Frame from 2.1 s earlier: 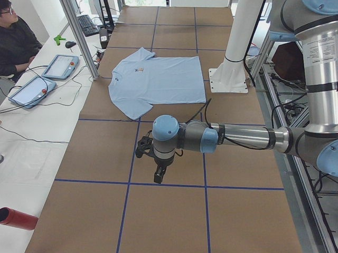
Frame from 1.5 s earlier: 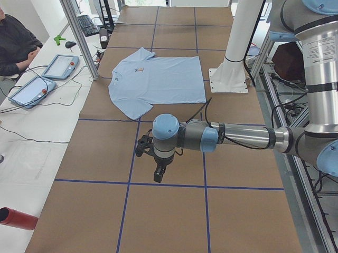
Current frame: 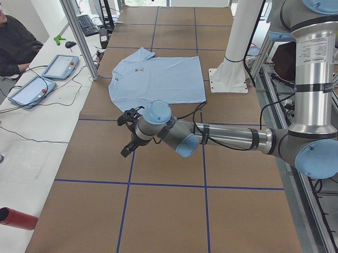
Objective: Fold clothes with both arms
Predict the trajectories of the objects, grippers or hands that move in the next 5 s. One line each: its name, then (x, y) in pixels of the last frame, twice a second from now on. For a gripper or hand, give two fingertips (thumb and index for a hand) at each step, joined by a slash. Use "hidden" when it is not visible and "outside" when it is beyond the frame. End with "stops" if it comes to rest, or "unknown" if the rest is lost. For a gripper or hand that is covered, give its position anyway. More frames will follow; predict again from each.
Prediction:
robot's right gripper: (152, 2)/outside (142, 15)/(141, 11) (134, 36)/(134, 32) (136, 45)/(136, 41) (140, 48)/(140, 45) (142, 50)/(142, 48) (142, 49)/(142, 49) (140, 47)/(140, 47) (139, 53)/(139, 53) (138, 61)/(138, 61) (139, 65)/(140, 63)

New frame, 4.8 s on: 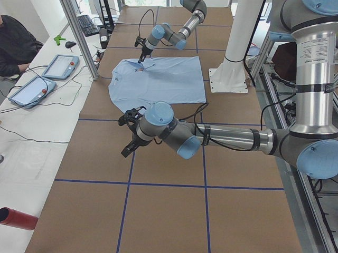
person's hand: (29, 64)/(31, 65) (29, 64)/(31, 65) (28, 62)/(31, 64) (23, 44)/(23, 43) (17, 27)/(16, 22) (16, 18)/(14, 10) (17, 17)/(16, 8) stops
robot's left gripper: (126, 154)/(141, 142) (123, 148)/(137, 136) (121, 131)/(132, 118) (120, 118)/(127, 105) (119, 118)/(122, 108) (126, 118)/(127, 111) (130, 119)/(131, 111) (131, 120)/(132, 114) (132, 121)/(133, 115) (133, 117)/(133, 116) (132, 106)/(132, 106)
robot's right gripper: (139, 63)/(139, 63) (137, 64)/(138, 60) (133, 42)/(133, 36) (136, 18)/(134, 14) (140, 13)/(138, 9) stops

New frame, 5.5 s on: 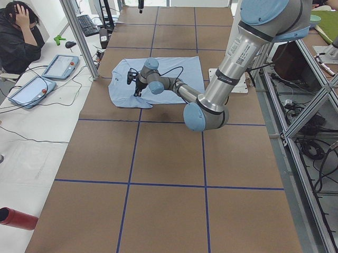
person's hand: (16, 16)/(15, 6) (17, 16)/(16, 6) (17, 17)/(18, 7) (19, 18)/(20, 7) (22, 19)/(23, 8) (24, 20)/(26, 9) (33, 20)/(35, 11) (32, 17)/(33, 8) (32, 15)/(32, 6) (31, 12)/(31, 3) (27, 11)/(27, 2)
robot's left gripper: (135, 96)/(135, 95) (136, 92)/(136, 92) (135, 91)/(135, 90) (137, 90)/(137, 81) (148, 86)/(150, 76) (167, 85)/(168, 74) (188, 91)/(186, 80) (200, 100)/(197, 93) (203, 102)/(201, 95) (205, 103)/(203, 96) (205, 103)/(203, 97)
robot's right gripper: (141, 13)/(140, 9) (141, 14)/(140, 9) (141, 14)/(140, 9) (142, 15)/(140, 11) (147, 26)/(146, 23) (165, 38)/(165, 35) (180, 48)/(182, 45) (185, 51)/(187, 49) stops

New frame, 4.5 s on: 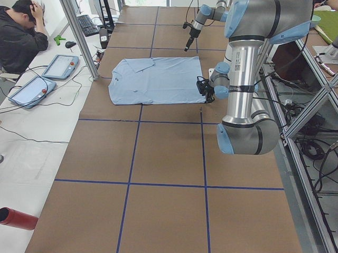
person's hand: (31, 12)/(31, 3) (27, 11)/(27, 2) (26, 12)/(27, 3) (31, 18)/(32, 9) (35, 23)/(37, 15) (33, 22)/(34, 13) (27, 18)/(30, 8) stops
robot's left gripper: (205, 103)/(203, 96) (205, 103)/(203, 97) (204, 99)/(204, 99) (204, 98)/(204, 98) (204, 97)/(204, 97) (205, 96)/(205, 96) stops
robot's right gripper: (185, 51)/(187, 49) (185, 51)/(187, 49) (186, 52)/(188, 49) (190, 55)/(192, 53) (193, 57)/(195, 54) (193, 58)/(195, 55) (194, 58)/(195, 56) (196, 59)/(196, 57) (196, 59)/(197, 57) (196, 58)/(196, 57) (195, 56)/(195, 56)

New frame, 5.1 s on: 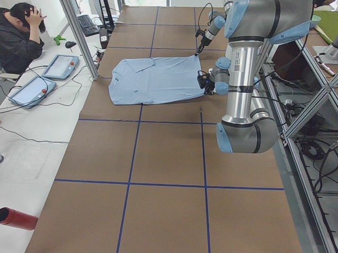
light blue T-shirt: (157, 80) (160, 79) (162, 79) (156, 81) (150, 83) stops
person's hand: (25, 16)/(30, 8) (24, 15)/(29, 8) (23, 14)/(28, 7) (25, 16)/(29, 13) (27, 18)/(30, 18) (32, 20)/(35, 18) (29, 19)/(32, 15) (26, 18)/(28, 13) (23, 17)/(26, 12) stops
robot's left gripper: (205, 93)/(205, 93) (211, 76)/(211, 76) (205, 67)/(205, 67) (180, 66)/(180, 66) (157, 73)/(157, 73) (140, 87)/(140, 87) (131, 101)/(131, 101) (130, 105)/(130, 105) (131, 103)/(132, 98) (150, 102)/(151, 91) (165, 103)/(166, 94)
robot's right gripper: (195, 55)/(195, 55) (198, 44)/(198, 44) (195, 35)/(195, 35) (178, 33)/(178, 33) (153, 36)/(153, 36) (138, 47)/(138, 47) (136, 54)/(136, 54) (138, 57)/(138, 57) (137, 58)/(139, 55) (141, 55)/(142, 48) (142, 53)/(143, 47)

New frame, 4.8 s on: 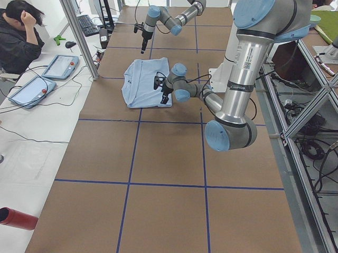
light blue T-shirt: (148, 84) (148, 84) (148, 84) (148, 84) (148, 86) (146, 90) (141, 98) (132, 103) (131, 105) (130, 107) (129, 108)
robot's left gripper: (161, 103)/(162, 92) (167, 105)/(167, 99) (167, 106)/(167, 100) (168, 106)/(168, 101) (168, 104)/(168, 104) (157, 112)/(157, 112) (127, 120)/(127, 120) (102, 125)/(103, 125) (106, 122)/(110, 116) (113, 119)/(118, 108) (116, 118)/(121, 107)
robot's right gripper: (142, 54)/(143, 47) (142, 54)/(143, 47) (143, 54)/(144, 48) (143, 54)/(144, 48) (143, 54)/(144, 48) (143, 54)/(144, 48) (143, 55)/(144, 48) (143, 55)/(144, 49) (143, 59)/(145, 54) (142, 71)/(146, 66) (144, 79)/(146, 75)

